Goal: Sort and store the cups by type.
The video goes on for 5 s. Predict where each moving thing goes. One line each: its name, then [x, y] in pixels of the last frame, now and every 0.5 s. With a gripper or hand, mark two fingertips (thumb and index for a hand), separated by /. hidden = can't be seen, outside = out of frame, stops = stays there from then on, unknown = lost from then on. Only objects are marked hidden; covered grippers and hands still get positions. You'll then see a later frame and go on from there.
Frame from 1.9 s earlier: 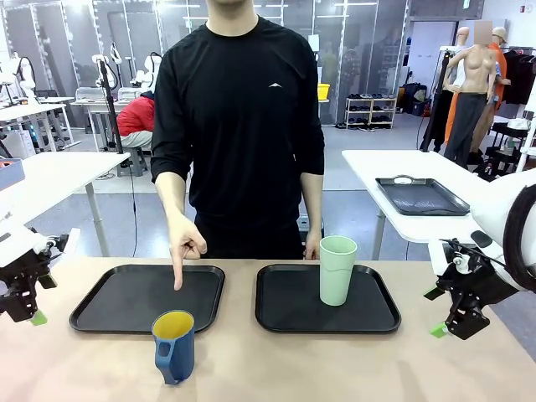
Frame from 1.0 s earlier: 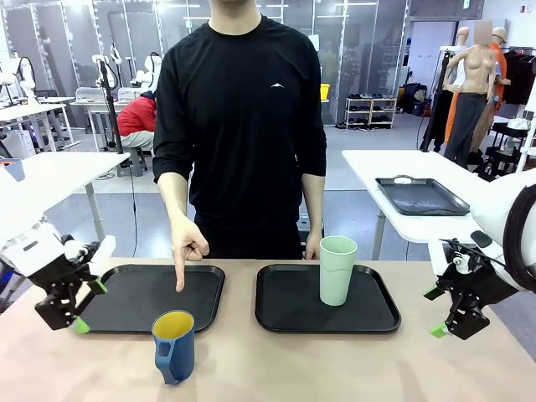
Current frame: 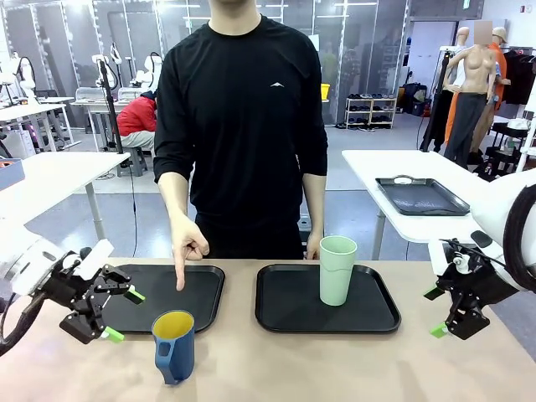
robot's left gripper: [123, 339]/[142, 302] [118, 342]/[141, 308] [119, 340]/[142, 308] [122, 335]/[145, 302] [123, 333]/[146, 300] [129, 341]/[152, 309] [139, 350]/[163, 320] [147, 350]/[170, 320] [152, 351]/[174, 321] [157, 354]/[180, 324] [165, 358]/[189, 327]

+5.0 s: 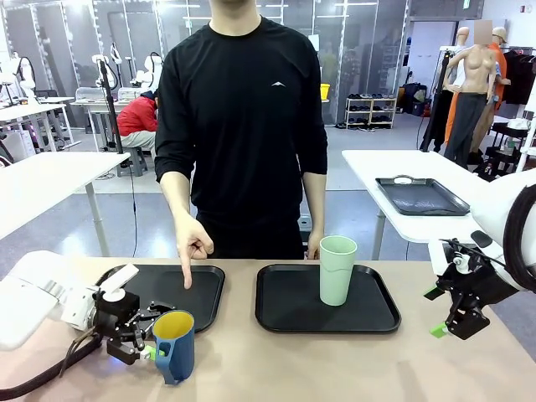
blue mug with yellow interior: [174, 347] [174, 346] [176, 345] [176, 346] [172, 336] [152, 319] [145, 315] [146, 312] [147, 286] [148, 260] [148, 257]
hand on the left: [210, 252]/[188, 287] [208, 251]/[185, 286] [207, 251]/[184, 286] [198, 244]/[187, 251] [186, 250]/[182, 253] [180, 253]/[178, 258] stops
hand on the right: [310, 259]/[316, 267] [308, 259]/[315, 266] [306, 258]/[313, 266] [303, 259]/[311, 266] [299, 261]/[307, 270] [294, 261]/[302, 270] [294, 260]/[301, 270] [296, 260]/[304, 269] [299, 261]/[307, 270] stops
robot's left gripper: [165, 358]/[189, 327] [169, 361]/[193, 330] [176, 360]/[196, 335] [184, 355]/[195, 341] [175, 352]/[195, 328] [153, 329]/[174, 305] [148, 327]/[169, 304] [148, 327]/[169, 303] [154, 287]/[167, 268] [155, 266]/[165, 249] [154, 264]/[164, 247]

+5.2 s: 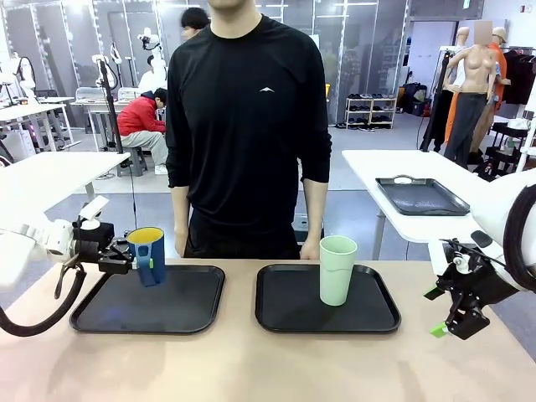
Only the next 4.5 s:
blue mug with yellow interior: [148, 256] [148, 260] [150, 264] [152, 268] [153, 273] stops
robot's left gripper: [155, 264]/[164, 247] [155, 268]/[164, 252] [156, 271]/[165, 255] [157, 274]/[166, 259] [159, 281]/[168, 265] [158, 283]/[168, 266] [152, 288]/[165, 270] [141, 286]/[154, 267] [124, 281]/[136, 262] [115, 281]/[128, 261]

